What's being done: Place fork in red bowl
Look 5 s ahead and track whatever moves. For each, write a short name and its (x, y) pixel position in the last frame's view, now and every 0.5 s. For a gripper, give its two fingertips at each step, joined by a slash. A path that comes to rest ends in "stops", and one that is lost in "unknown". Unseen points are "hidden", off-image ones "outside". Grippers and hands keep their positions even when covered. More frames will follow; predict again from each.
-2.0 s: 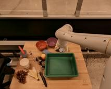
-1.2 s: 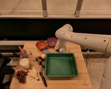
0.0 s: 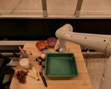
robot's right gripper: (57, 49)/(68, 51) (49, 46)/(60, 46) (37, 45)/(48, 42) (34, 45)/(45, 42) (33, 47)/(44, 45) (30, 51)/(40, 48) (30, 51)/(40, 48) (28, 51)/(37, 47) (27, 55)/(36, 50) (25, 57)/(34, 51) (26, 57)/(34, 51)

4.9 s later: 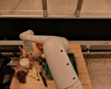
small metal fork: (32, 56) (32, 56) (32, 56) (32, 56) (32, 56) (32, 56) (34, 53) (36, 49) (41, 47) (44, 46) (42, 44)
robot's right gripper: (25, 57)/(34, 51) (27, 58)/(35, 53) (27, 59)/(35, 54) (29, 58)/(34, 54) (31, 56)/(32, 56) (31, 56)/(32, 56) (33, 53)/(34, 52) (36, 48)/(36, 47) (40, 44)/(41, 44) (43, 44)/(45, 44) (39, 44)/(46, 41)

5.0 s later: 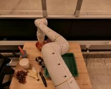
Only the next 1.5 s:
robot's right gripper: (39, 44)/(46, 41) (37, 46)/(44, 44) (39, 47)/(46, 44) (43, 43)/(51, 41)

